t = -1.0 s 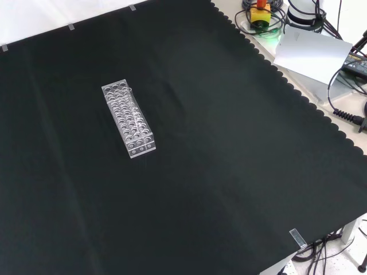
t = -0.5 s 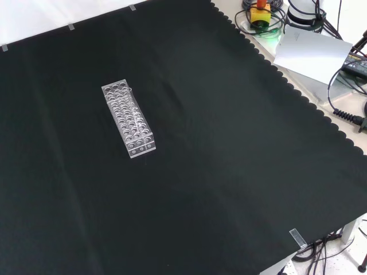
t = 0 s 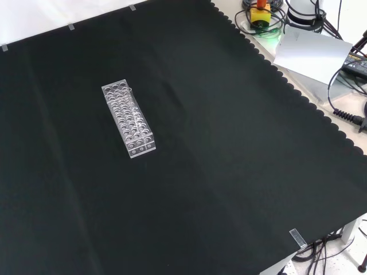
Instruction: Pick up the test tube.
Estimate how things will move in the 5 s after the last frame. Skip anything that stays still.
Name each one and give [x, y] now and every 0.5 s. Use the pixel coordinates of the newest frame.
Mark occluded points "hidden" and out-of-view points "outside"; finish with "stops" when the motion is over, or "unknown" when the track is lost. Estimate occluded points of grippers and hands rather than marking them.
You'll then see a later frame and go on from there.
robot's hand: outside outside [139, 8] [125, 36] [120, 63] [129, 78] [137, 87] [137, 91] [136, 94] [134, 97] [129, 104]

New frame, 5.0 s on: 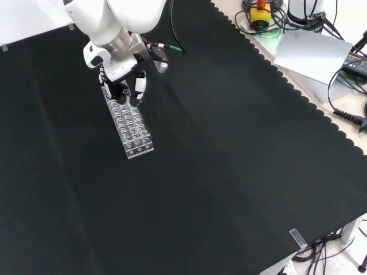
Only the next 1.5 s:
clear test tube: [130, 112] [125, 100] [121, 88] [116, 76]
robot's hand: [129, 104] [125, 94] [124, 84] [118, 64]

